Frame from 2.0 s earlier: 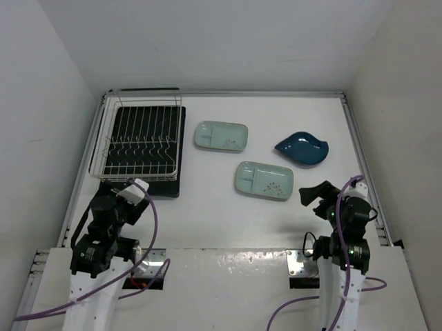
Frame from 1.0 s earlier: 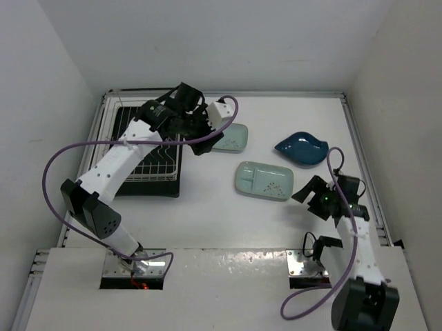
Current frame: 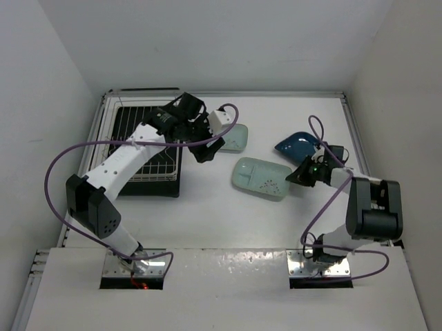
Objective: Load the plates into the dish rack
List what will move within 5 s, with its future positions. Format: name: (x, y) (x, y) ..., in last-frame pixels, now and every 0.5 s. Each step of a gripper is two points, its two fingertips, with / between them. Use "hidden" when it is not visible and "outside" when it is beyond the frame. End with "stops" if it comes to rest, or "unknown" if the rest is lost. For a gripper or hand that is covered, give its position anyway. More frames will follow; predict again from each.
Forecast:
pale green rectangular plate: (262, 177) (254, 174) (243, 176) (240, 178) (185, 133) (128, 113) (107, 139) (109, 142) (113, 146) stops
robot's left gripper: (205, 143)/(213, 159) (227, 145)/(233, 163) (231, 161)/(235, 175) (232, 172)/(232, 172) (199, 126)/(199, 126) (99, 118)/(99, 118) (96, 135)/(96, 135) (98, 137)/(98, 137) (104, 144)/(105, 144) (108, 144)/(113, 146) (100, 131)/(117, 136)
robot's right gripper: (287, 179)/(287, 179) (273, 167)/(273, 167) (264, 164)/(264, 163) (263, 158)/(263, 158) (268, 148)/(288, 149) (271, 151)/(293, 156) (271, 160)/(294, 165) (272, 161)/(294, 166) (272, 161)/(294, 165) (272, 161)/(295, 166) (269, 165)/(292, 170)

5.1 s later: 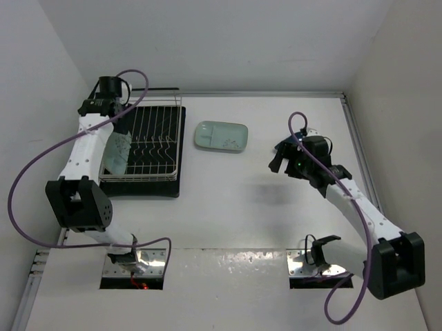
pale green rectangular plate: (221, 136) (221, 136) (222, 138) (226, 144) (232, 151) (235, 162) (220, 152) (159, 117) (122, 134) (122, 138) (126, 144)
robot's left gripper: (101, 126)/(119, 131) (120, 117)/(139, 124) (126, 121)/(144, 128) (167, 112)/(184, 125) (231, 131)/(238, 146) (232, 152)/(233, 154) (222, 146)/(222, 146) (141, 107)/(141, 107) (111, 126)/(111, 126) (113, 135)/(113, 135) (119, 136)/(119, 136)
robot's right gripper: (270, 165)/(293, 170) (246, 139)/(262, 144) (240, 135)/(243, 136) (255, 138)/(256, 138) (252, 141)/(253, 141) (258, 148)/(259, 148) (250, 142)/(268, 137) (258, 131)/(279, 133) (260, 134)/(281, 138) (263, 135)/(285, 139) (265, 135)/(286, 140)

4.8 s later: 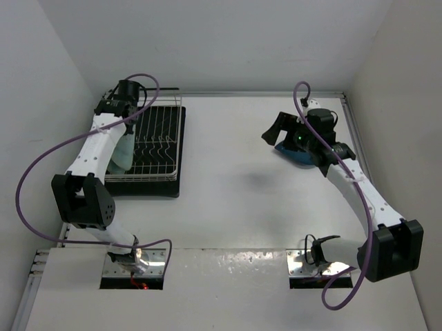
pale green rectangular plate: (124, 142) (130, 146) stops
dark blue leaf-shaped plate: (303, 148) (303, 148) (303, 148) (302, 148) (300, 146) (290, 141) (258, 143) (232, 154) (183, 140) (140, 129) (137, 141)
robot's left gripper: (114, 132)/(114, 132) (121, 140)/(121, 140) (120, 134)/(129, 136) (119, 109)/(141, 115) (133, 110)/(154, 118) (147, 113)/(168, 125) (198, 120)/(213, 135) (217, 141)/(221, 146) (189, 138)/(189, 138) (123, 122)/(123, 122) (121, 134)/(121, 134)
robot's right gripper: (264, 135)/(285, 140) (265, 135)/(286, 140) (266, 137)/(287, 143) (305, 146)/(322, 163) (311, 149)/(321, 164) (309, 148)/(310, 149) (275, 139)/(275, 140) (249, 146)/(250, 146) (233, 139)/(246, 140) (238, 141)/(254, 145) (242, 142)/(260, 147)

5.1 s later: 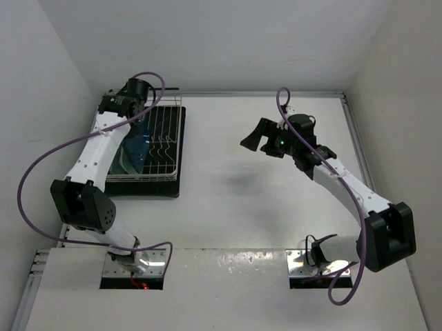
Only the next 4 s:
dark blue leaf-shaped plate: (137, 143) (142, 145) (144, 146) (145, 146) (148, 146) stops
robot's left gripper: (123, 135)/(123, 135) (130, 137)/(130, 137) (131, 137)/(131, 137) (136, 138)/(136, 138) (138, 144)/(145, 145) (129, 128)/(148, 131) (96, 123)/(120, 123) (35, 165)/(60, 153) (38, 201)/(63, 187)
robot's right gripper: (242, 142)/(260, 147) (243, 144)/(261, 150) (243, 144)/(262, 150) (245, 144)/(263, 150) (245, 144)/(264, 150) (246, 144)/(265, 150) (250, 145)/(269, 150) (273, 154)/(292, 162) (275, 172)/(295, 179)

